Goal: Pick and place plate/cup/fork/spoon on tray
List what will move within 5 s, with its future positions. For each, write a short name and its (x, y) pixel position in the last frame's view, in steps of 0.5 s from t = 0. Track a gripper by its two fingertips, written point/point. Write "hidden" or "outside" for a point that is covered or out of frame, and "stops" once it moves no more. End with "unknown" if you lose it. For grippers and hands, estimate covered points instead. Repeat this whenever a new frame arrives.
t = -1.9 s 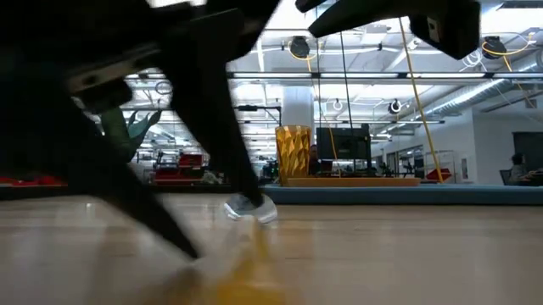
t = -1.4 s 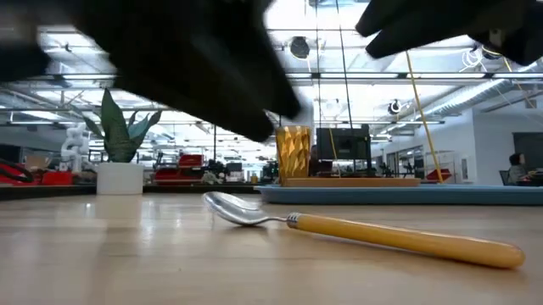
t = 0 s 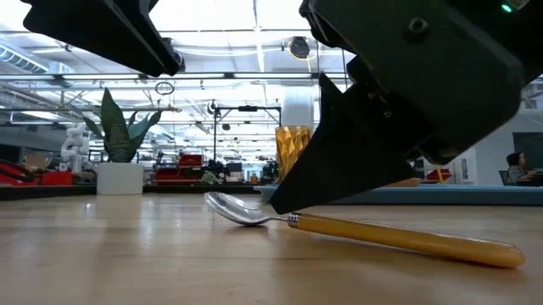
spoon with wooden handle: (364, 231) (366, 232) (365, 227) (403, 164) (452, 87) (463, 90) (465, 125) (466, 155) (465, 168) (465, 181) (465, 189)
robot's left gripper: (179, 72)/(165, 73) (180, 72)/(165, 73) (181, 71)/(166, 72) (181, 68)/(168, 67) (168, 54)/(151, 47) (162, 33)/(142, 22) (203, 57)/(195, 55) (222, 58)/(217, 55) stops
robot's right gripper: (289, 176)/(298, 177) (282, 181)/(303, 182) (298, 207)/(305, 207) (342, 148)/(344, 148) (405, 88)/(407, 88) (426, 95)/(429, 94) (450, 124)/(453, 123) (450, 153)/(453, 152) (452, 173)/(456, 172) (450, 179)/(454, 178) (445, 178)/(454, 177)

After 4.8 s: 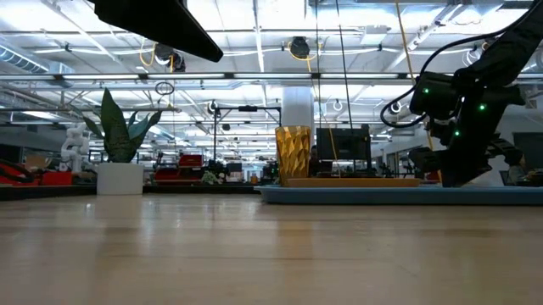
robot's left gripper: (223, 56)/(217, 54) (225, 55)/(220, 52) (240, 36)/(237, 29) (241, 37)/(237, 29) (243, 33)/(240, 25) (243, 33)/(239, 25) (243, 33)/(239, 25) outside outside (213, 50)/(212, 48) (202, 67)/(202, 66)
robot's right gripper: (449, 179)/(455, 178) (421, 158)/(429, 158) (451, 170)/(457, 170) (481, 178)/(482, 178) (487, 184)/(487, 184) (489, 184)/(489, 184) (489, 179)/(489, 179) (417, 138)/(417, 138) (393, 51)/(393, 51) (420, 59)/(420, 59) (457, 35)/(457, 35)

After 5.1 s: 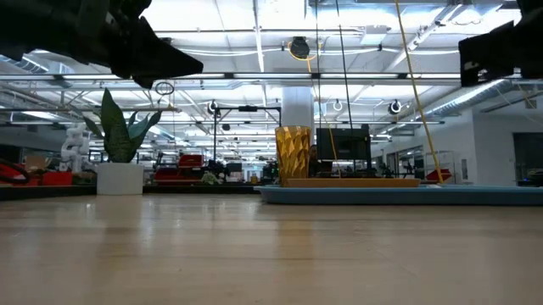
robot's left gripper: (203, 65)/(203, 65) (199, 56)/(199, 56) (196, 46)/(196, 45) (194, 45)/(194, 45) (189, 40)/(189, 40) (189, 39)/(189, 38) (188, 39)/(188, 39) (152, 61)/(152, 61) (135, 50)/(134, 50) (136, 44)/(136, 44) (127, 36)/(126, 35)
robot's right gripper: (460, 36)/(460, 36) (445, 38)/(445, 38) (420, 49)/(420, 49) (415, 52)/(415, 52) (431, 60)/(431, 60) (434, 75)/(434, 75) stops

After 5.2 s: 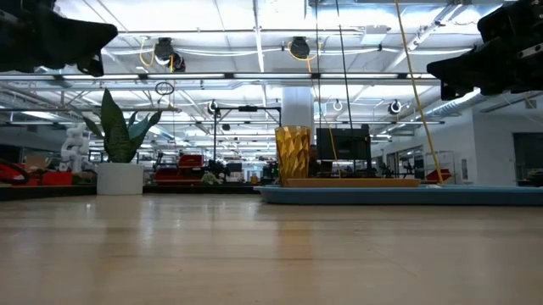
robot's left gripper: (115, 28)/(115, 28) (115, 51)/(114, 51) (121, 55)/(121, 55) (126, 69)/(124, 68) (126, 69)/(124, 68) (126, 69)/(124, 69) (126, 69)/(124, 68) (126, 63)/(125, 62) stops

